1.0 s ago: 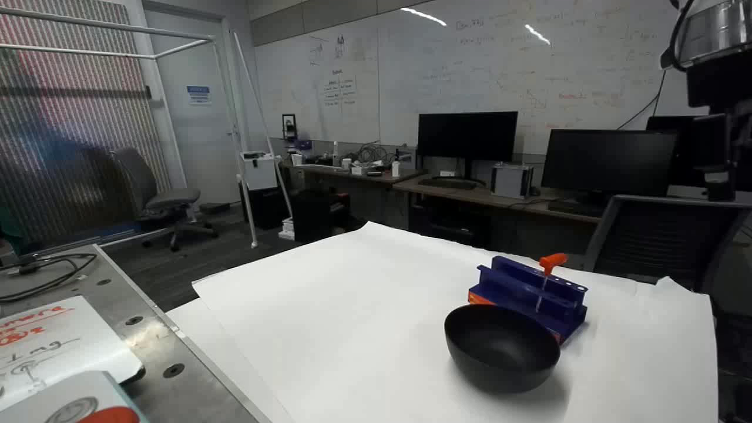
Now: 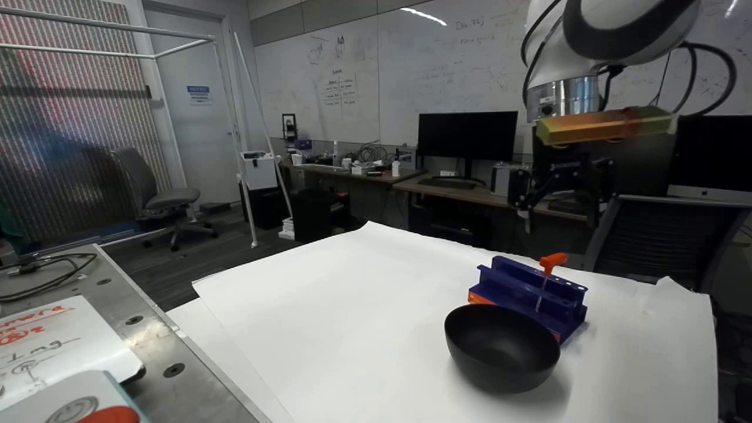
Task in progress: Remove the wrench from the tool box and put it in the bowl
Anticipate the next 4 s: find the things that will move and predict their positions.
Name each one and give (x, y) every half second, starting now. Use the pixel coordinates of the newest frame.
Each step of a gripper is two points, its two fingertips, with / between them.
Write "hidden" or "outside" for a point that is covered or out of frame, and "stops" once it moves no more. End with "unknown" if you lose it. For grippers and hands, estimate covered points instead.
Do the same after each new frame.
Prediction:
orange T-handle wrench: (549, 275) (548, 275) (544, 273) (536, 250) (546, 221) (539, 272) (533, 319) (533, 346) (533, 343)
gripper: (592, 227)/(535, 233) (580, 254)/(526, 255) (554, 273)/(529, 271) (543, 249)/(531, 247) (555, 198)/(542, 196) (547, 266)/(534, 264) (540, 312)/(528, 310) (549, 364)/(529, 363) (550, 332)/(508, 330)

